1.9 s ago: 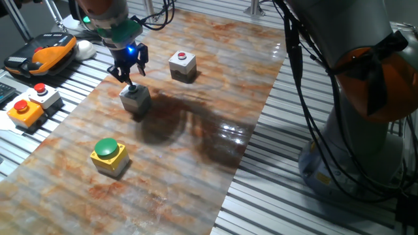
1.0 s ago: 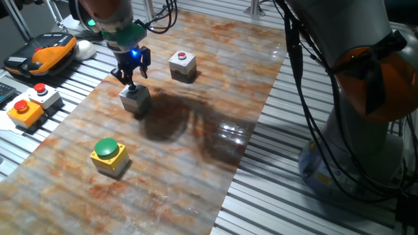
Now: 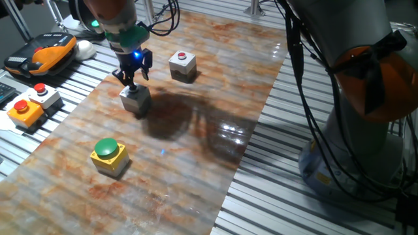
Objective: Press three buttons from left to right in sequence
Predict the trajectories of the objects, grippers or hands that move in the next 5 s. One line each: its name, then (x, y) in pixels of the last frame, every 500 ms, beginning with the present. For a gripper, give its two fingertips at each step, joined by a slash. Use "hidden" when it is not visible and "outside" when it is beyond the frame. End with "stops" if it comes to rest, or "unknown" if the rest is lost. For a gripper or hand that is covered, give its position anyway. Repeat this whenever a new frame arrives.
gripper: (134, 88)/(145, 80) (132, 79)/(143, 71) (126, 76)/(134, 72) (123, 78)/(123, 78) (115, 90)/(115, 90) (114, 99)/(114, 99) (114, 102)/(114, 102) (114, 102)/(114, 102) (114, 103)/(114, 103) (114, 103)/(114, 103) (106, 105)/(106, 105)

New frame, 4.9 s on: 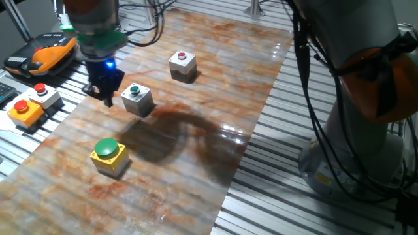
gripper: (107, 105)/(107, 105) (97, 108)/(100, 106) (94, 113)/(94, 113) (91, 123)/(91, 123) (95, 129)/(95, 129) (97, 133)/(97, 133) stops

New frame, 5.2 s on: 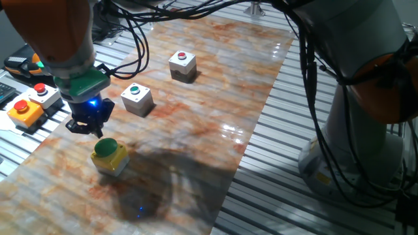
gripper: (98, 134)/(98, 134) (100, 135)/(100, 135) (102, 138)/(102, 138) (103, 139)/(103, 139) (102, 141)/(102, 141) (103, 145)/(103, 145) (105, 143)/(105, 143) (100, 135)/(100, 135) (103, 129)/(103, 129) (107, 125)/(107, 125) (112, 123)/(112, 123)

